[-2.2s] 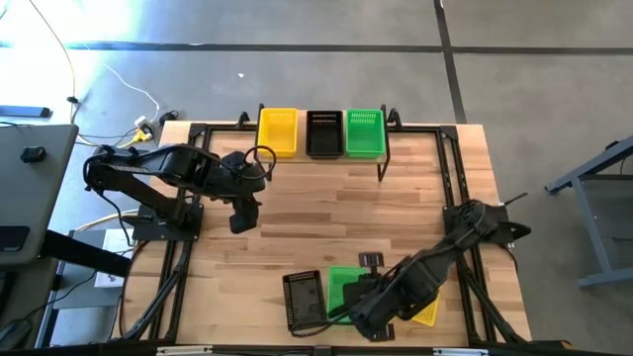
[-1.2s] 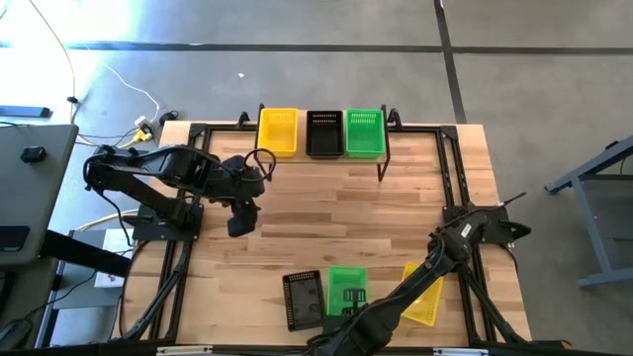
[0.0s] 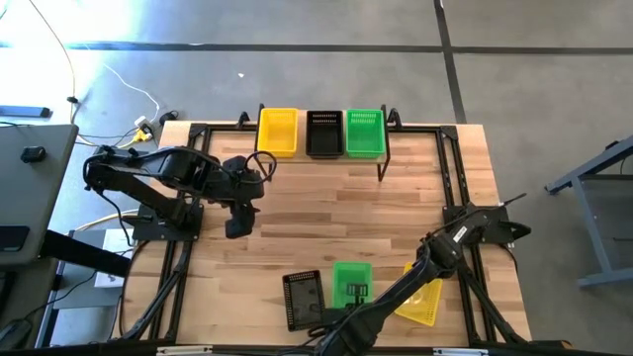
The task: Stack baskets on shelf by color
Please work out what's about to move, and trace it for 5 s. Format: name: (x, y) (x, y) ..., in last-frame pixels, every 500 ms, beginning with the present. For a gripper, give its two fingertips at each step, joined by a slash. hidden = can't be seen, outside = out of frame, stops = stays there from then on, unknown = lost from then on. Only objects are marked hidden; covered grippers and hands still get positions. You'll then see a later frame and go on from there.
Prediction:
green plastic basket: (352, 287) (349, 271) (353, 215) (356, 155) (360, 96) (371, 109) (368, 120) (367, 122) (366, 125) (366, 129) (366, 131)
robot's left gripper: (258, 198)/(259, 210) (258, 198)/(259, 210) (257, 198)/(259, 210) (257, 197)/(260, 208) (258, 195)/(260, 207) (258, 194)/(261, 206) (260, 193)/(263, 204) (260, 193)/(263, 204) (260, 193)/(263, 204) (267, 195)/(270, 206) (280, 225)/(284, 236)
robot's right gripper: (355, 315)/(355, 314) (353, 299)/(353, 299) (337, 252)/(337, 252) (342, 171)/(342, 171) (357, 127)/(357, 127) (369, 137)/(369, 137) (374, 145)/(374, 145) (371, 146)/(371, 146) (371, 145)/(371, 141) (373, 151)/(375, 143) (369, 156)/(372, 149)

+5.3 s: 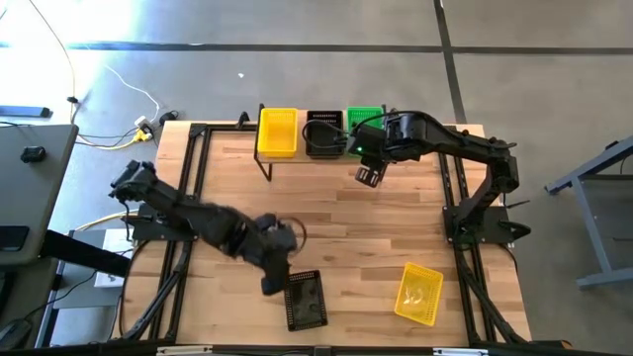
black plastic basket: (305, 301) (305, 301) (305, 301) (305, 301) (303, 299) (303, 296) (311, 262) (316, 203) (318, 152) (319, 120) (323, 122)
robot's left gripper: (288, 252)/(290, 264) (287, 289)/(289, 301) (297, 315)/(299, 327) (300, 321)/(301, 333) (298, 320)/(299, 331) (301, 325)/(301, 326) (307, 293)/(307, 293) (314, 226)/(314, 226) (312, 176)/(312, 176) (316, 145)/(316, 145) (318, 145)/(318, 145)
robot's right gripper: (367, 156)/(370, 148) (365, 156)/(369, 148) (362, 155)/(366, 147) (362, 155)/(366, 147) (362, 155)/(366, 147) (368, 156)/(371, 148) (382, 147)/(386, 139) (389, 143)/(394, 136) (389, 144)/(394, 137) (390, 139)/(396, 133) (391, 136)/(398, 130)

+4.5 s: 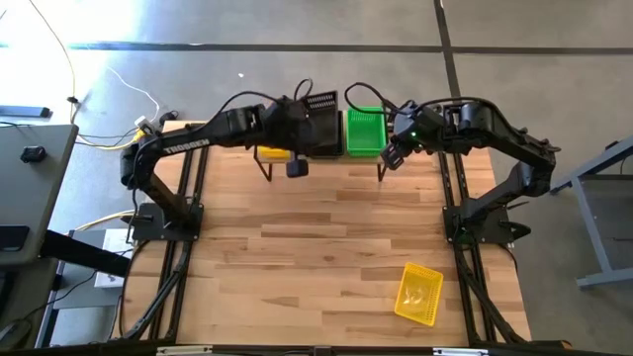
black plastic basket: (319, 120) (323, 122) (323, 124) (323, 128) stops
robot's left gripper: (316, 145)/(316, 145) (318, 145)/(318, 145) (317, 149)/(317, 149) (318, 144)/(319, 146) (319, 140)/(320, 149) (320, 136)/(321, 146) (318, 138)/(320, 147) (314, 135)/(315, 144) (303, 158)/(304, 168) (296, 176)/(297, 186) (295, 179)/(296, 189)
robot's right gripper: (390, 139)/(396, 133) (391, 136)/(398, 130) (390, 136)/(397, 131) (390, 137)/(397, 132) (388, 143)/(395, 138) (381, 164)/(387, 158) (380, 167)/(386, 162) (379, 191)/(384, 184) (380, 244)/(384, 236) (401, 282)/(407, 274) (430, 290)/(437, 285)

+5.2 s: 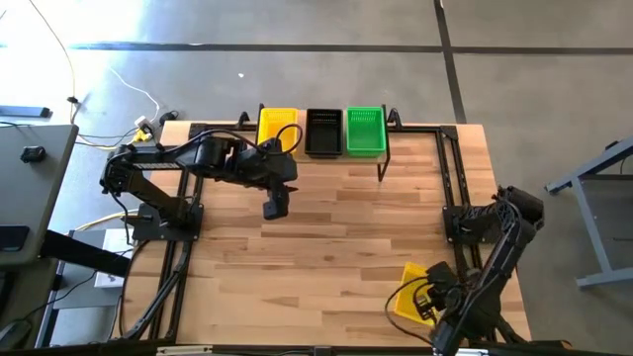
yellow plastic basket: (419, 294) (419, 294) (422, 301) (398, 283) (367, 259) (336, 234) (319, 212) stops
robot's left gripper: (295, 179)/(297, 189) (295, 179)/(297, 189) (295, 179)/(297, 189) (296, 188)/(297, 198) (293, 214)/(292, 225) (288, 230)/(286, 241) (288, 229)/(287, 240) (300, 232)/(298, 242) (304, 229)/(302, 238) (303, 237)/(302, 237) (301, 239)/(300, 239)
robot's right gripper: (437, 288)/(445, 284) (437, 295)/(444, 292) (434, 296)/(440, 294) (430, 291)/(431, 291) (384, 268)/(384, 268) (352, 230)/(352, 230) (336, 211)/(336, 211) (333, 206)/(333, 206) (332, 208)/(332, 208) (332, 210)/(332, 210) (329, 204)/(335, 204)

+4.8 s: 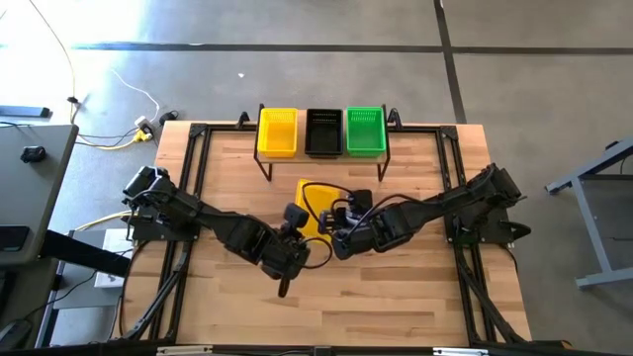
yellow plastic basket: (316, 211) (315, 214) (310, 191) (293, 151) (281, 126) (276, 119) (275, 123) (278, 125) stops
robot's left gripper: (302, 239)/(302, 239) (296, 237)/(296, 237) (291, 215)/(291, 215) (282, 168)/(282, 168) (275, 143)/(275, 143) (270, 139)/(270, 139) (267, 140)/(267, 140) (269, 140)/(269, 141) (269, 135)/(270, 144) (269, 124)/(271, 136) (260, 151)/(261, 164)
robot's right gripper: (331, 209)/(332, 209) (329, 201)/(338, 201) (339, 184)/(348, 183) (362, 156)/(371, 152) (383, 141)/(392, 135) (393, 135)/(402, 128) (396, 131)/(405, 125) (399, 126)/(409, 120) (402, 121)/(413, 116) (394, 130)/(404, 124) (381, 137)/(390, 132)

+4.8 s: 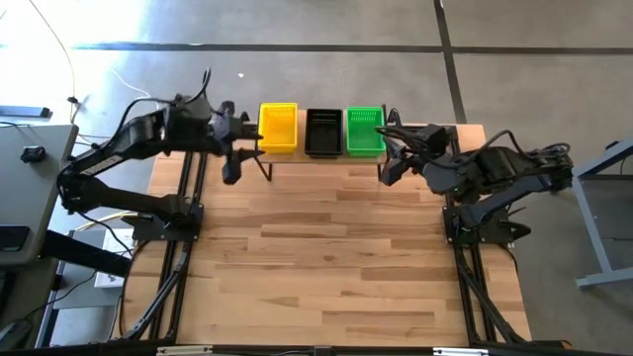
robot's left gripper: (263, 138)/(265, 151) (247, 175)/(246, 188) (226, 186)/(224, 198) (225, 190)/(223, 201) (240, 194)/(238, 205) (248, 198)/(248, 207) (247, 190)/(248, 198) stops
robot's right gripper: (384, 137)/(394, 131) (379, 135)/(389, 130) (368, 143)/(377, 139) (377, 137)/(387, 134) (427, 122)/(436, 119) (441, 139)/(448, 136) (418, 175)/(418, 168) (405, 203)/(403, 194) (402, 211)/(400, 202) stops

